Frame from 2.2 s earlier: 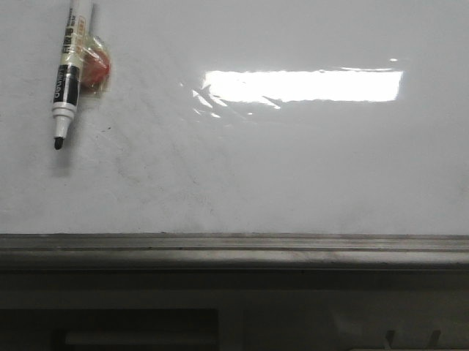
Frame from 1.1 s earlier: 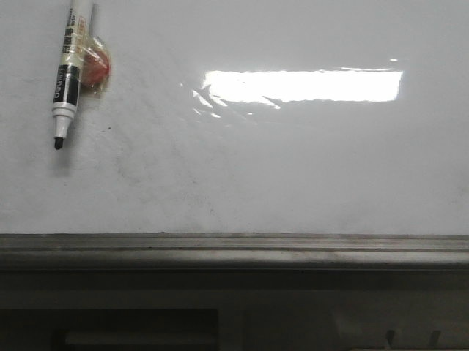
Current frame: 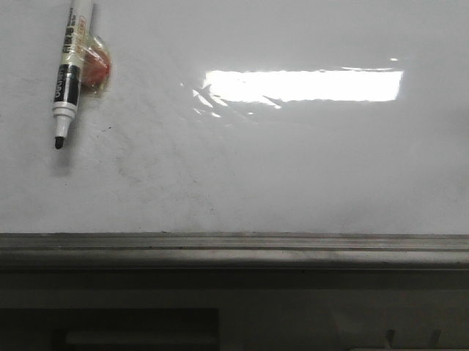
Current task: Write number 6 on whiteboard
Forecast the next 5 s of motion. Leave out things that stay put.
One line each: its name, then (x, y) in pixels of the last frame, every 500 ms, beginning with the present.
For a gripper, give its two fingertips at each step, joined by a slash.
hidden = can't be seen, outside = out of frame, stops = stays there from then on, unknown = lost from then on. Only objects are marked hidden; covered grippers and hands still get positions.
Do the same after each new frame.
whiteboard marker with taped red magnet: (75, 64) (75, 64) (75, 64) (72, 60) (69, 56) (101, 60) (195, 79) (261, 89) (273, 68) (291, 42) (375, 0)
left gripper: outside outside (23, 73)/(0, 48) (44, 81)/(25, 60) (65, 89)/(50, 72) (106, 108)/(91, 90) (184, 146)/(168, 122) (242, 164)/(224, 140) (229, 118)/(203, 101) (187, 28)/(139, 28) outside
right gripper: outside outside outside outside outside outside (411, 20)/(402, 0) (329, 27)/(299, 9) (323, 34)/(291, 18) (346, 6)/(318, 3) outside

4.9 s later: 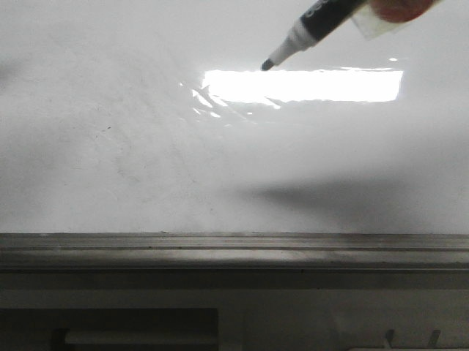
whiteboard marker with taped red magnet: (363, 0) (419, 0) (369, 10) (343, 59) (335, 100) (328, 77) (291, 77) (267, 36) (255, 32) (252, 30) (210, 22)
left gripper: outside outside outside outside outside outside outside (50, 17)/(41, 11) (225, 72)/(208, 60) (240, 92)/(217, 70) (205, 83)/(184, 63)
right gripper: outside outside outside outside (349, 63)/(367, 72) (343, 35)/(364, 46) (308, 33)/(332, 41) (300, 0)/(322, 0) outside outside outside

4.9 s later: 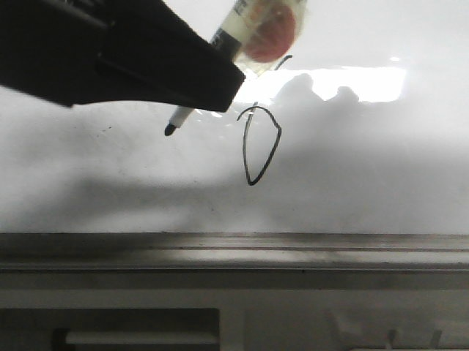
whiteboard marker with taped red magnet: (246, 26) (67, 3) (82, 53) (86, 77) stops
left gripper: (234, 94)/(214, 70) (89, 42)/(66, 33) (98, 92)/(79, 78) (103, 119)/(83, 102) (110, 121)/(88, 105) outside outside outside outside outside outside

